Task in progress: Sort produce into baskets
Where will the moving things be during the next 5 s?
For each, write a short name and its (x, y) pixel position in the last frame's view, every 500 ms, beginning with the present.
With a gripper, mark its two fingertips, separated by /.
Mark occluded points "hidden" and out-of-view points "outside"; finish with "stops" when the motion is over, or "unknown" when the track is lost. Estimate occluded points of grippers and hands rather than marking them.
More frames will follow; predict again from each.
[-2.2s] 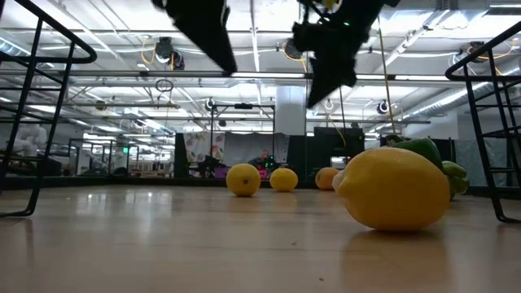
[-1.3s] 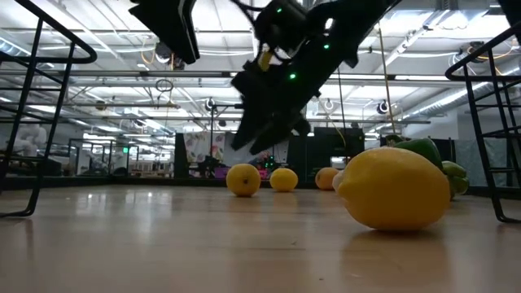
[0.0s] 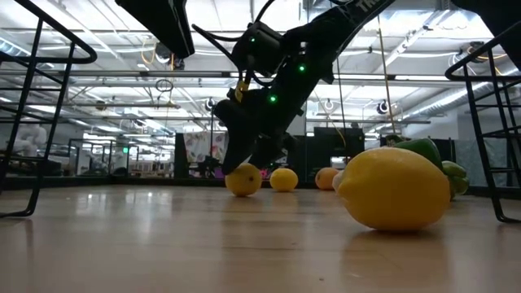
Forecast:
yellow lemon: (243, 180) (246, 180) (253, 180) (255, 181) (348, 67) hidden hidden hidden hidden hidden hidden
robot's left gripper: (192, 54)/(187, 57) (192, 54)/(187, 57) (192, 55)/(187, 58) (192, 55)/(187, 58) (190, 55)/(184, 58) (191, 55)/(185, 58) (197, 59)/(192, 62) (206, 60)/(202, 63) (216, 55)/(213, 57) (230, 49)/(229, 52) (246, 43)/(249, 45)
robot's right gripper: (226, 178)/(245, 180) (223, 174)/(246, 176) (235, 179)/(259, 178) (244, 185)/(259, 183) (324, 75)/(327, 96) outside outside outside outside (362, 14)/(365, 18) (346, 92)/(354, 85)

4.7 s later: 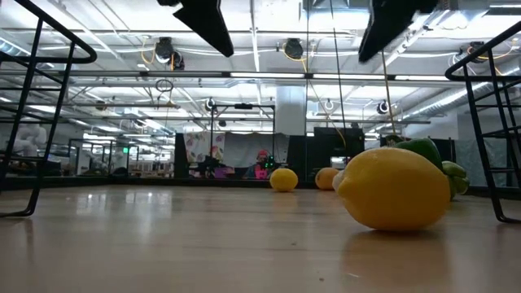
white garlic bulb: (346, 182) (346, 182) (346, 182) (346, 182) hidden hidden hidden (297, 146) (201, 40) hidden hidden
robot's left gripper: (232, 50)/(231, 54) (246, 42)/(249, 44) (241, 48)/(242, 49) (239, 49)/(239, 51) (238, 50)/(237, 52) (235, 52)/(234, 54) (235, 52)/(234, 54) (227, 53)/(224, 55) outside outside outside
robot's right gripper: (361, 63)/(360, 55) (340, 100)/(353, 97) (332, 145)/(354, 142) (333, 173)/(357, 163) (335, 183)/(359, 174) (339, 199)/(361, 192) (337, 198)/(351, 194) (299, 163)/(312, 164) (186, 34)/(199, 58) outside outside

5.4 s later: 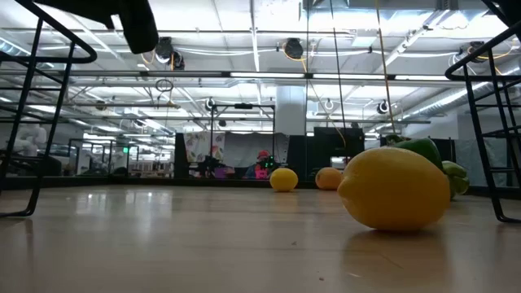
green bell pepper: (411, 169) (411, 169) (411, 169) (411, 169) (412, 169) (414, 169) (415, 169) (386, 147) (292, 46) (228, 0) (197, 2)
robot's right gripper: outside outside (307, 0)/(313, 9) (348, 77)/(353, 76) (380, 134)/(375, 137) (386, 142)/(381, 143) (387, 145)/(385, 145) (373, 134)/(373, 134) outside outside outside

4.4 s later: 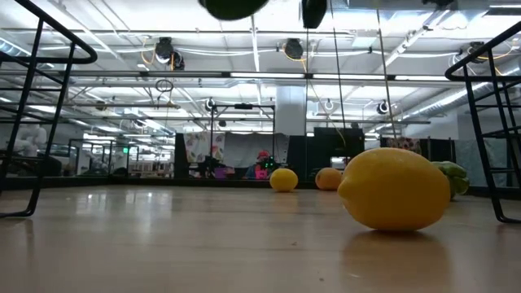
green bell pepper: (234, 0) (203, 2) (202, 63) (216, 148) (208, 163) (198, 165) (201, 166) stops
robot's left gripper: outside outside outside (158, 40)/(162, 20) (171, 46)/(177, 26) (172, 80)/(160, 77) (207, 103)/(194, 92) (202, 132)/(189, 131) (200, 132)/(193, 131) (205, 127)/(198, 127) (202, 131)/(196, 131)
robot's right gripper: outside outside (214, 28)/(215, 29) (208, 105)/(209, 105) (204, 106)/(209, 110) (253, 72)/(256, 81) (328, 6)/(316, 22) stops

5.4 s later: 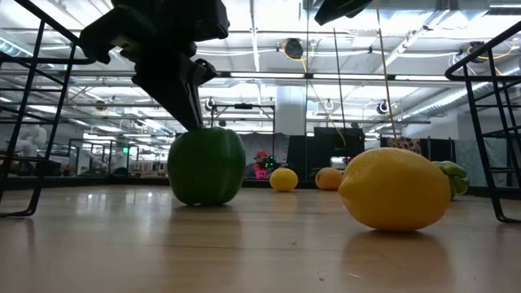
robot's left gripper: (198, 131)/(196, 131) (163, 20)/(160, 18) outside outside outside outside outside outside (202, 17)/(200, 18) stops
robot's right gripper: (330, 6)/(317, 22) (332, 7)/(318, 23) (334, 10)/(320, 25) (334, 8)/(320, 24) (335, 9)/(321, 25) (334, 8)/(321, 25) (326, 30)/(321, 40) (374, 113)/(374, 108) (427, 126)/(413, 121) (477, 153)/(447, 148) (475, 174)/(446, 169)

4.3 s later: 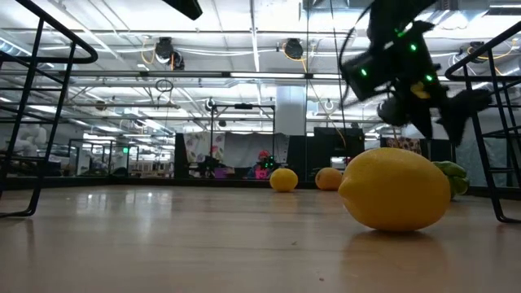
green artichoke: (444, 180) (438, 180) (432, 181) (429, 181) (428, 181) (427, 181) hidden (377, 143) (311, 57) (274, 0) hidden
robot's left gripper: (201, 15)/(199, 17) (201, 15)/(198, 17) (201, 15)/(199, 17) (199, 17)/(196, 19) (196, 19)/(192, 21) (197, 19)/(193, 21) (196, 19)/(192, 21) (196, 19)/(192, 21) (146, 18)/(144, 19) outside outside
robot's right gripper: (458, 143)/(431, 138) (470, 170)/(441, 164) (464, 175)/(439, 172) (445, 170)/(424, 165) (442, 193)/(423, 185) (441, 194)/(424, 187) (433, 195)/(420, 191) (427, 177)/(414, 181) (304, 41)/(299, 67) outside outside

